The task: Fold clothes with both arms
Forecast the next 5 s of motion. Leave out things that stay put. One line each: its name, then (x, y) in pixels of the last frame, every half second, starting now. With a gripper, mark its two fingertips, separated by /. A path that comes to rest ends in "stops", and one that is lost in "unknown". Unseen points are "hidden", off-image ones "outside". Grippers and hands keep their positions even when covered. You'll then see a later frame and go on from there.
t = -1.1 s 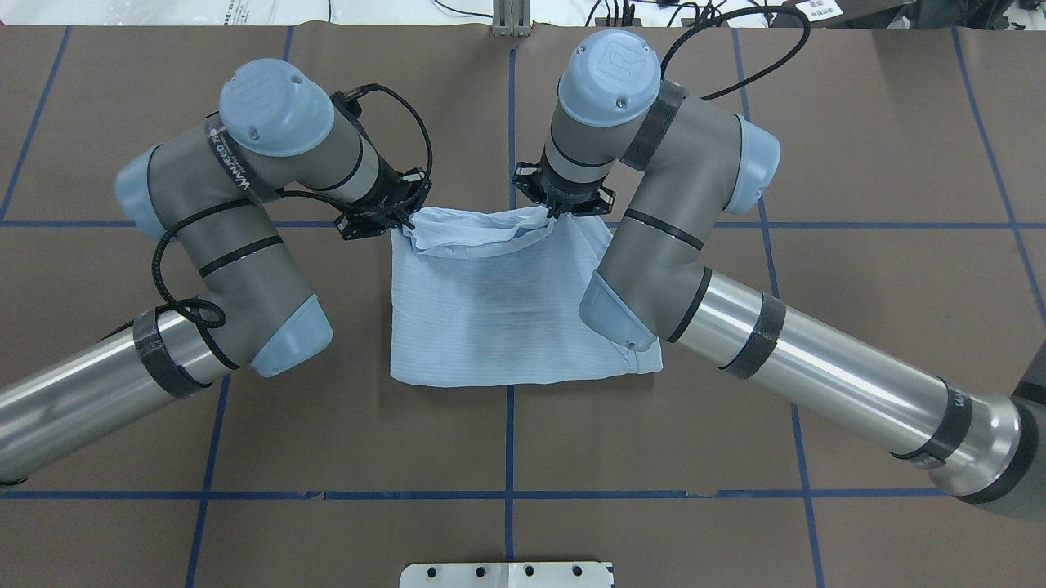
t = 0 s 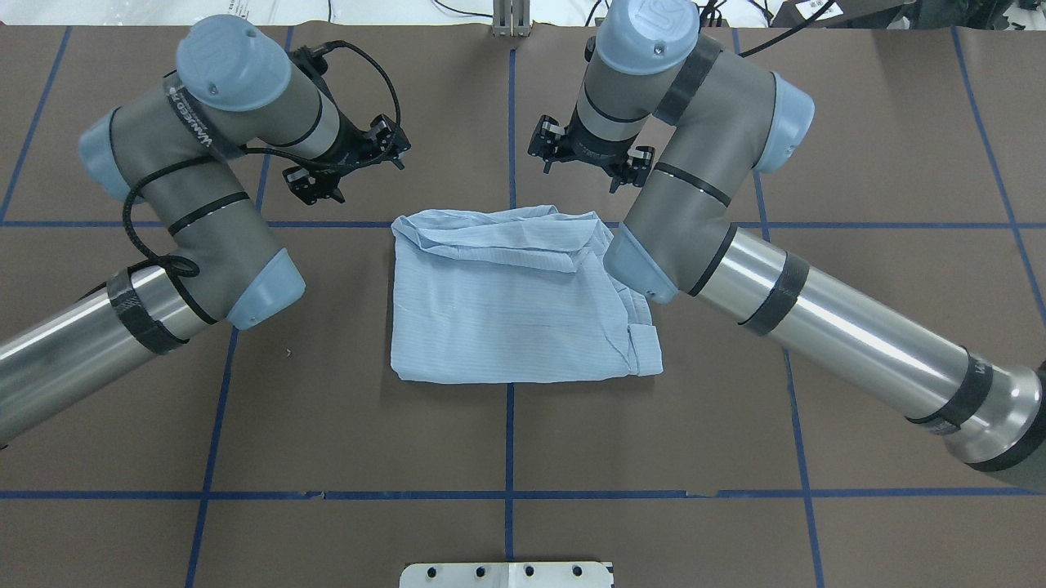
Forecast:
robot's left gripper: (342, 195)/(396, 165) (212, 178)/(277, 166) outside/(39, 170) outside outside outside outside outside outside stops
robot's right gripper: (554, 167)/(612, 184) (693, 137)/(757, 142) (903, 150)/(968, 137) outside outside outside outside outside outside outside outside

